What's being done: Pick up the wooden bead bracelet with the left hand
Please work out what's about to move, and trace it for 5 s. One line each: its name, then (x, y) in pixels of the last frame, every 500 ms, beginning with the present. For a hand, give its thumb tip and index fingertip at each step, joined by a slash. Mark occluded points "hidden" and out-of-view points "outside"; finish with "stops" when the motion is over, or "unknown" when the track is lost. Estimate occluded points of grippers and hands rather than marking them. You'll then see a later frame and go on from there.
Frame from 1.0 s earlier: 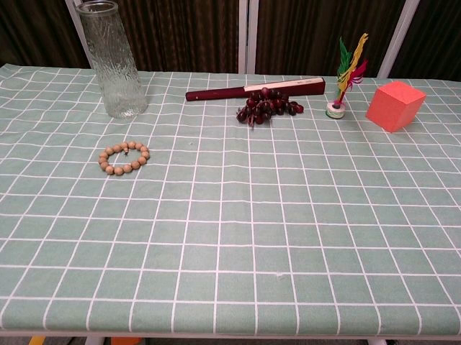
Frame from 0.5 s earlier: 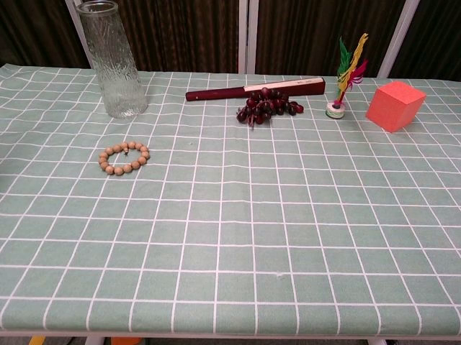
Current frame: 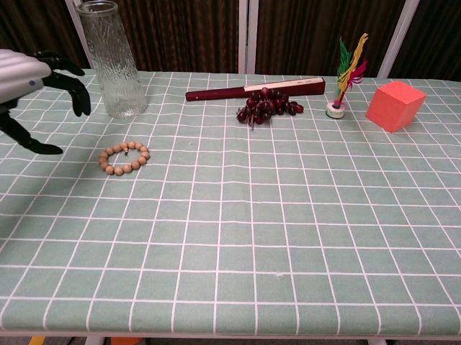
wooden bead bracelet: (124, 158) (124, 158) (124, 158) (125, 157) (122, 155) (114, 129) (94, 100) (99, 104) (103, 106) (105, 104) (100, 108)
left robot hand: (61, 151)/(87, 114) (100, 180)/(126, 152) (108, 174)/(122, 159) (113, 175)/(123, 164) (114, 163)/(117, 157) (103, 101)/(104, 112) (75, 62)/(96, 83) (73, 66)/(98, 88) (82, 74)/(102, 91) (79, 65)/(104, 90) (82, 71)/(102, 92)

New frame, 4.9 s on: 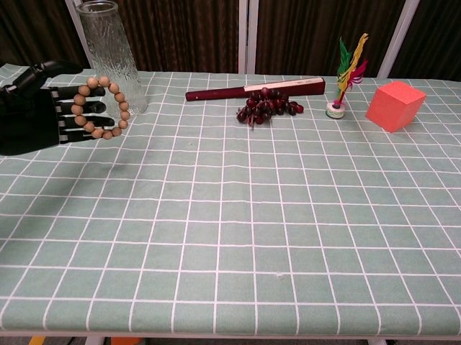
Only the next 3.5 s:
wooden bead bracelet: (101, 108) (95, 110) (90, 112) (88, 111) (98, 111) (101, 109) (105, 110) (115, 122)
left robot hand: (81, 70)/(104, 91) (85, 78)/(97, 93) (86, 82)/(92, 96) (83, 81)/(89, 95) (80, 90)/(95, 95) (79, 92)/(104, 95) (80, 86)/(107, 98) (96, 109)/(116, 115)

